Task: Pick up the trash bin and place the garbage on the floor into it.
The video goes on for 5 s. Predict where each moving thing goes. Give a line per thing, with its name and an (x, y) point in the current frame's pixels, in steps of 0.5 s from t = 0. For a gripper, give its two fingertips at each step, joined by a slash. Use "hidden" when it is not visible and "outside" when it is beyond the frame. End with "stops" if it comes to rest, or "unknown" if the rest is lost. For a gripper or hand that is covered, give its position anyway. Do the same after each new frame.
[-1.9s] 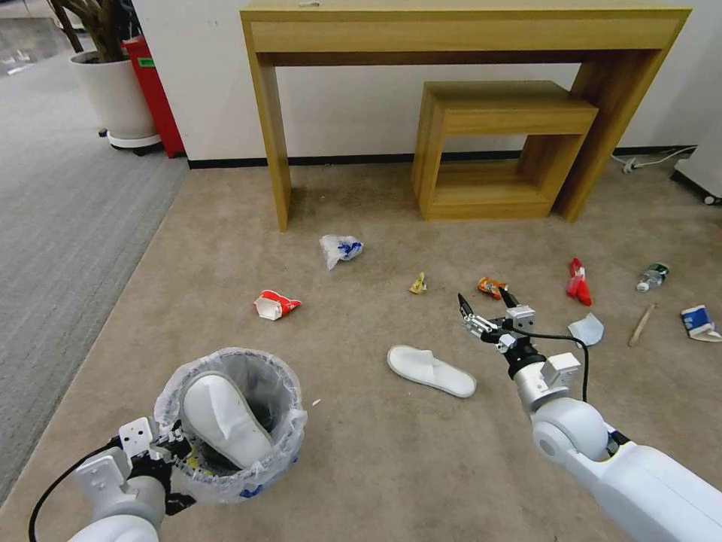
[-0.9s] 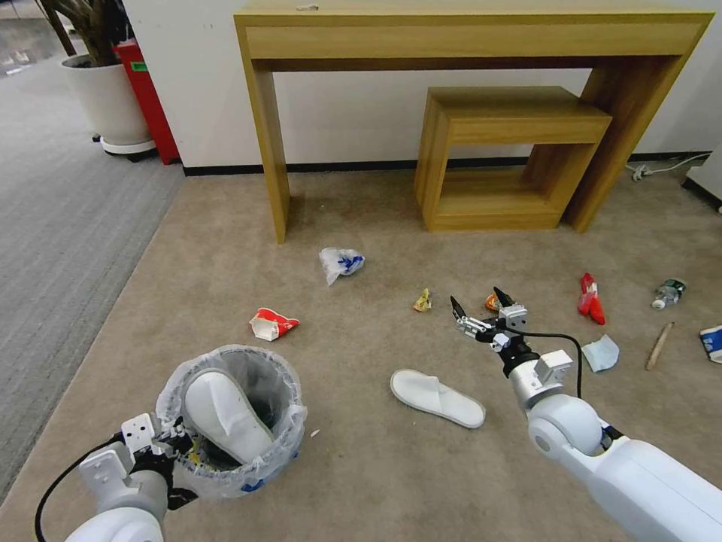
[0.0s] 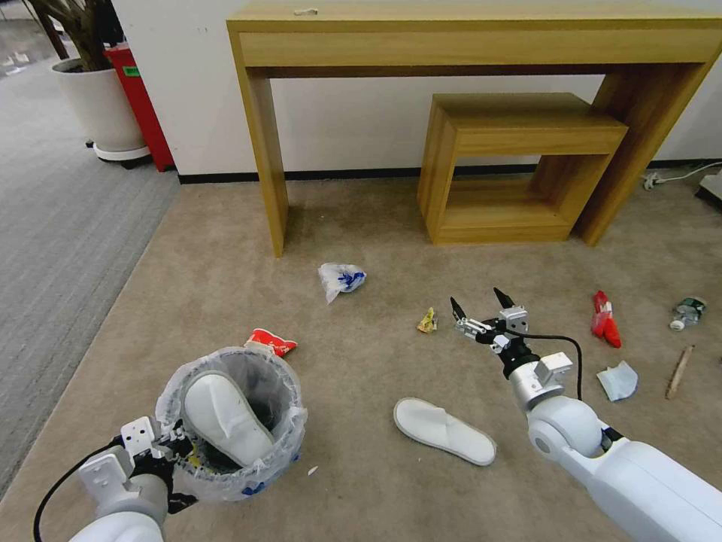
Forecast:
white slipper: (443, 430) (447, 448) (448, 451) (448, 451) (448, 451) (448, 450) (446, 450) (443, 444) (434, 419) (425, 393) (356, 334)
robot's right gripper: (496, 290)/(453, 300) (491, 290)/(449, 302) (485, 327)/(454, 354) (494, 384)/(470, 417) (472, 415)/(450, 448) (461, 424)/(440, 456) (448, 426)/(429, 458) (432, 433)/(424, 447) (430, 437)/(430, 437) (412, 364)/(412, 364) (365, 282)/(365, 282)

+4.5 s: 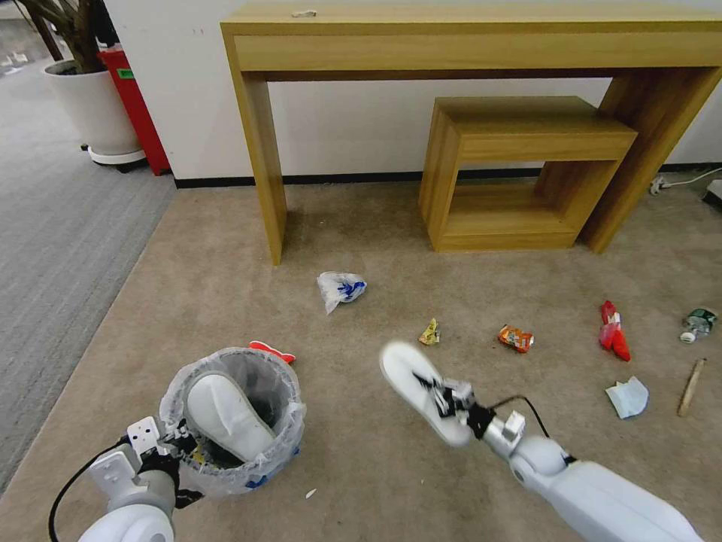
trash bin with plastic liner: (232, 421) (235, 422) (237, 422) (235, 424) (234, 426) (235, 426) (235, 423) (235, 418) (235, 412) (235, 407) (236, 403)
white slipper: (425, 393) (356, 334) (282, 312) (220, 350) (187, 381) (192, 397) (204, 405) (200, 400) (197, 395) (200, 391) (201, 387)
robot's left gripper: (185, 423)/(185, 423) (187, 422)/(187, 422) (188, 422)/(188, 422) (186, 424)/(186, 424) (183, 425)/(183, 425) (184, 425)/(185, 425) (187, 422)/(187, 422) (182, 415)/(182, 415) (179, 412)/(180, 412) (183, 409)/(183, 409) (183, 403)/(183, 403)
robot's right gripper: (412, 364)/(412, 364) (365, 282)/(365, 282) (277, 297)/(277, 298) (205, 341)/(205, 342) (180, 376)/(180, 377) (182, 379)/(177, 392) (200, 357)/(183, 402) (212, 334)/(197, 375) (243, 333)/(233, 370) (239, 370)/(239, 410) (243, 375)/(250, 413)

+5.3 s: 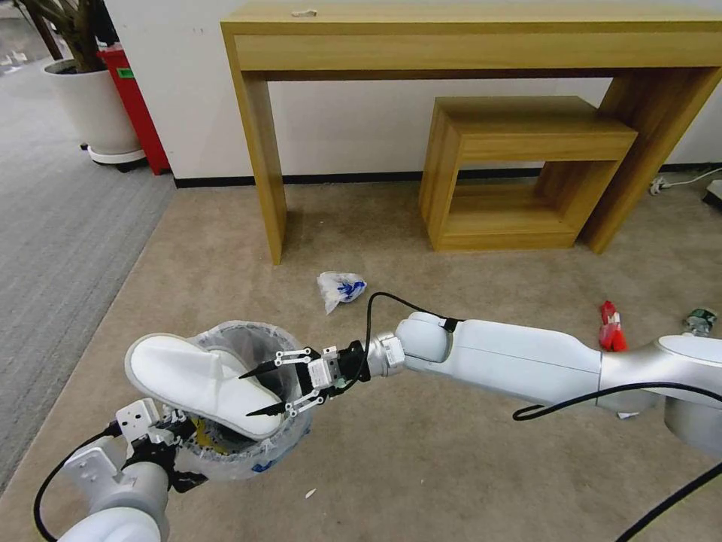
trash bin with plastic liner: (237, 401) (237, 400) (238, 400) (238, 400) (233, 401) (229, 405) (226, 416) (220, 429) (208, 436) (195, 430) (191, 423)
white slipper: (202, 385) (202, 384) (202, 383) (205, 382) (219, 394) (224, 405) (219, 415) (212, 428) (203, 434) (193, 429) (189, 423)
robot's left gripper: (186, 402)/(187, 402) (184, 403)/(184, 403) (182, 401)/(183, 401) (182, 400)/(183, 400) (180, 403)/(180, 403) (181, 407)/(181, 407) (174, 413)/(174, 412) (167, 427)/(168, 427) (155, 429)/(156, 429) (131, 429)/(132, 429) (137, 424)/(137, 424)
robot's right gripper: (246, 380)/(254, 416) (202, 399)/(216, 432) (211, 403)/(225, 431) (219, 399)/(233, 420) (200, 394)/(212, 419) (287, 235)/(273, 262) (432, 214)/(387, 226) (488, 241)/(442, 250) (493, 254)/(449, 263) (479, 267)/(436, 276) (482, 272)/(438, 281)

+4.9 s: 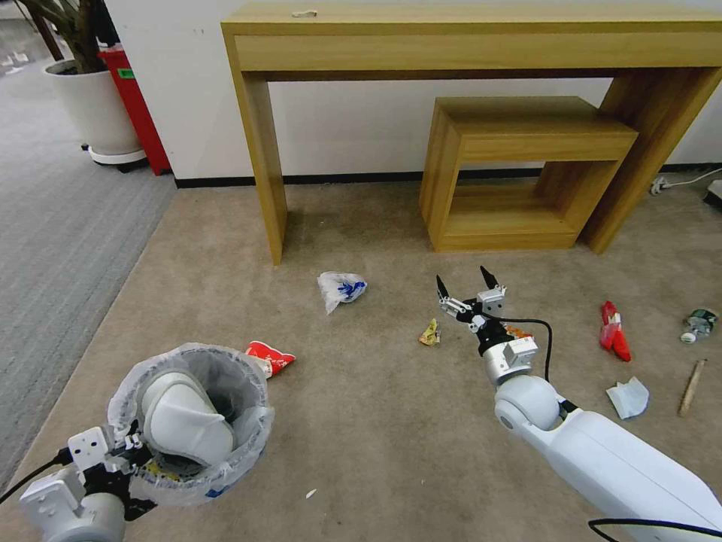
crushed red paper cup: (267, 359) (269, 359) (289, 355) (310, 350) (327, 347) (329, 347) (329, 347) (329, 353) (329, 375) stops
robot's right gripper: (482, 269)/(438, 278) (481, 274)/(438, 283) (477, 277)/(434, 287) (478, 279)/(436, 289) (480, 279)/(437, 289) (483, 277)/(439, 287) (486, 276)/(441, 287) (482, 278)/(438, 289) (475, 278)/(432, 290) (438, 284)/(400, 302) (386, 338)/(356, 362)

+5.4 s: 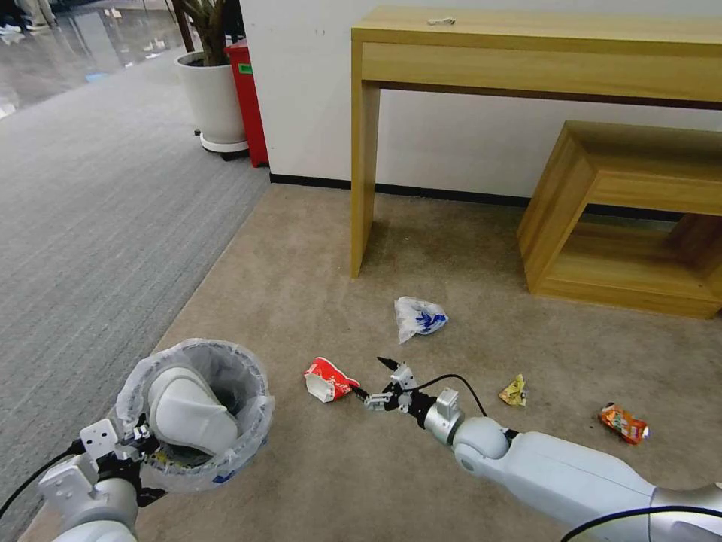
robot's right gripper: (377, 364)/(350, 391) (355, 376)/(334, 412) (349, 380)/(329, 417) (369, 388)/(344, 418) (371, 381)/(345, 408) (360, 380)/(333, 406) (360, 379)/(334, 406) (356, 378)/(330, 406) (344, 385)/(320, 415) (340, 383)/(317, 412) (345, 375)/(322, 401)

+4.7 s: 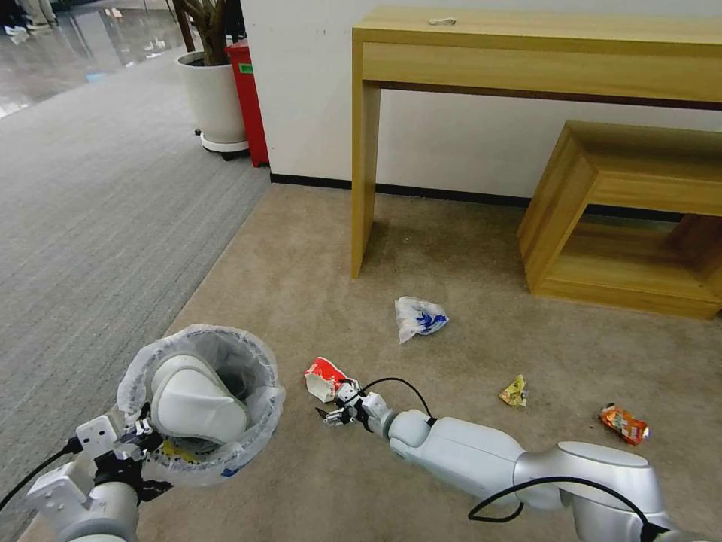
trash bin with plastic liner: (201, 405) (200, 406) (199, 409) (200, 407) (202, 405) (204, 409) (213, 411) (223, 407) (224, 399) (224, 390) (227, 386)
white slipper: (200, 405) (200, 406) (198, 409) (199, 408) (202, 406) (203, 410) (211, 413) (219, 409) (219, 401) (220, 392) (222, 388)
crushed red paper cup: (329, 379) (329, 379) (328, 379) (326, 380) (325, 381) (324, 371) (345, 313) (292, 273) (275, 293) (265, 339) (254, 375)
robot's left gripper: (148, 408)/(148, 408) (147, 408)/(147, 408) (146, 410)/(146, 410) (145, 410)/(146, 410) (148, 407)/(149, 407) (152, 411)/(152, 411) (161, 411)/(162, 411) (174, 405)/(174, 405) (173, 394)/(173, 394) (175, 381)/(175, 381) (177, 381)/(177, 381)
robot's right gripper: (340, 380)/(318, 408) (346, 373)/(324, 398) (342, 368)/(322, 390) (331, 374)/(320, 386) (324, 388)/(324, 389) (324, 374)/(324, 374) (347, 315)/(347, 315) (301, 275)/(301, 275) (283, 306)/(283, 306) (278, 353)/(277, 353) (259, 386)/(259, 386)

